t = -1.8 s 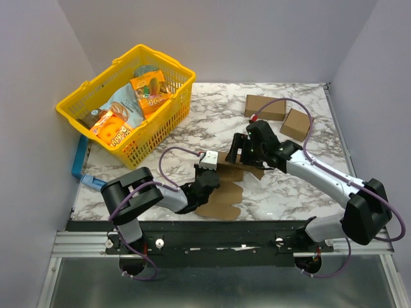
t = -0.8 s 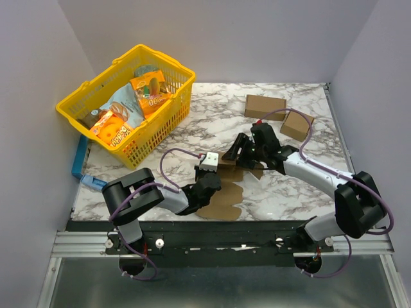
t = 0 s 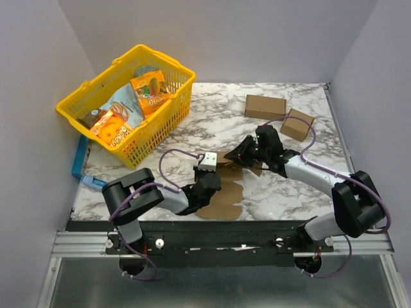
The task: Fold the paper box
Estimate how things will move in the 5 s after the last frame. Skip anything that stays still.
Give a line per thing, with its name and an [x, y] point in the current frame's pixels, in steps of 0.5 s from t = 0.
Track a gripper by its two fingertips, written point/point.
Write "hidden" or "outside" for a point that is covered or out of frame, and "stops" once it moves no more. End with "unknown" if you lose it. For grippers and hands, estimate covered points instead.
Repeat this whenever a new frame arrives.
robot's left gripper: [207, 164]/[207, 164] [207, 164]/[207, 164] [211, 161]/[211, 161] [212, 162]/[212, 162] [212, 162]/[212, 162] [212, 162]/[212, 162] [212, 161]/[212, 161] [211, 160]/[211, 160] [216, 162]/[216, 162] stops
robot's right gripper: [225, 157]/[227, 159] [225, 156]/[226, 157] [236, 166]/[243, 171] [241, 170]/[250, 174] [242, 171]/[249, 174] [236, 172]/[237, 172] [231, 173]/[235, 173] [228, 171]/[241, 173] [239, 178]/[247, 180] [254, 180]/[256, 181] [245, 173]/[246, 174]

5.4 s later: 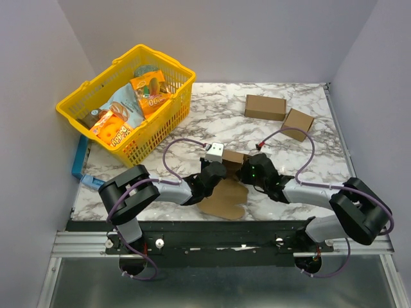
robot's right gripper: [237, 172]/[238, 173] [234, 174]/[235, 174] [237, 178]/[248, 179] [269, 143]/[278, 146] [255, 167]/[263, 167] [241, 173]/[248, 171] [235, 175]/[244, 172] [228, 169]/[238, 166] [228, 168]/[238, 167] [238, 164]/[241, 164] [240, 163]/[242, 163]

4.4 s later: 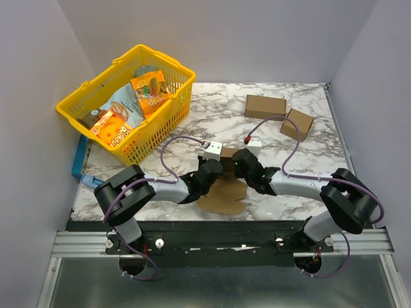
brown cardboard box with flaps: [222, 182] [223, 181] [225, 180] [224, 180] [224, 179] [219, 178] [215, 178] [214, 180] [214, 180] [215, 175] [217, 175]
robot's left gripper: [213, 161]/[213, 161] [214, 161]/[214, 161] [215, 161]/[215, 161] [216, 161]/[216, 161] [218, 161]/[218, 161] [214, 157]/[214, 157] [214, 160]/[214, 160] [213, 167]/[221, 175] [217, 156]/[230, 167] [195, 143]/[212, 150] [222, 163]/[235, 167]
robot's right gripper: [237, 164]/[240, 165] [240, 163]/[241, 163] [244, 165]/[245, 165] [245, 166]/[246, 166] [247, 167]/[249, 168] [240, 169]/[260, 170] [237, 167]/[258, 166] [250, 167]/[268, 169] [249, 163]/[266, 164] [240, 166]/[257, 166] [251, 167]/[267, 172]

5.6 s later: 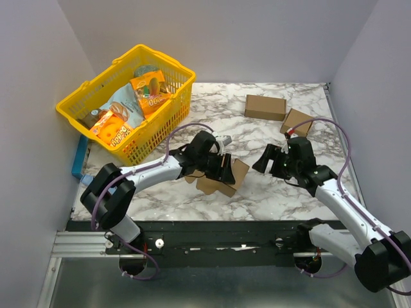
brown cardboard box with flaps: [218, 176] [211, 158] [208, 157] [208, 159] [208, 160] [208, 160] [208, 159] [212, 157] [216, 157] [217, 159] [219, 160]
robot's left gripper: [227, 180]/[235, 182] [231, 181]/[233, 182] [217, 184]/[221, 189] [215, 162]/[230, 180] [178, 165]/[197, 173] [174, 158]/[192, 163] [186, 154]/[193, 157] [192, 156]/[193, 156] [200, 151]/[201, 152] [202, 150]/[203, 150] [202, 153]/[208, 152]
robot's right gripper: [254, 166]/[270, 171] [254, 166]/[270, 171] [256, 165]/[273, 170] [253, 158]/[271, 159] [234, 147]/[247, 139] [228, 143]/[236, 135] [224, 145]/[227, 140] [222, 146]/[222, 146] [222, 151]/[222, 151] [225, 155]/[225, 155] [229, 157]/[229, 157]

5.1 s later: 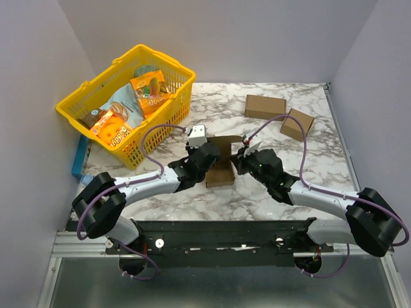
brown cardboard box with flaps: [219, 160] [217, 160] [216, 157] [216, 156] [217, 155] [218, 157] [218, 158] [219, 161] [221, 164] [223, 162] [226, 155]
robot's left gripper: [202, 153]/[210, 152] [192, 149]/[211, 152] [187, 149]/[204, 156] [196, 149]/[203, 153] [202, 151]/[204, 152] [207, 158]/[207, 158] [206, 158]/[206, 158] [206, 163]/[206, 163] [190, 160]/[205, 167] [199, 155]/[217, 158] [201, 158]/[218, 161]
robot's right gripper: [229, 157]/[229, 157] [232, 156]/[232, 156] [232, 156]/[232, 156] [232, 156]/[232, 156] [232, 157]/[232, 157] [231, 156]/[231, 156] [229, 157]/[229, 157] [232, 164]/[232, 164] [236, 167]/[236, 167] [236, 168]/[236, 167] [230, 178]/[244, 172]

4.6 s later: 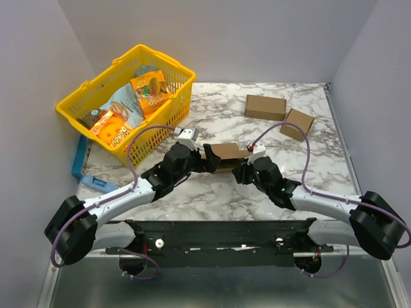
brown cardboard box with flaps: [224, 158] [227, 153] [227, 153] [227, 155] [227, 156] [232, 157] [233, 157] [234, 154] [236, 151] [238, 148] [239, 156]
robot's left gripper: [202, 155]/[220, 158] [200, 159]/[218, 161] [200, 160]/[217, 162] [200, 161]/[217, 164] [201, 147]/[219, 149] [201, 154]/[216, 160] [205, 161]/[217, 168] [209, 153]/[220, 161] [213, 152]/[223, 160] stops
robot's right gripper: [232, 170]/[241, 167] [231, 184]/[245, 176] [232, 147]/[249, 145] [228, 149]/[236, 148] [227, 154]/[236, 153] [226, 160]/[240, 151] [229, 164]/[240, 150] [230, 160]/[241, 146] [227, 130]/[242, 117] [230, 134]/[241, 126] [227, 143]/[234, 138]

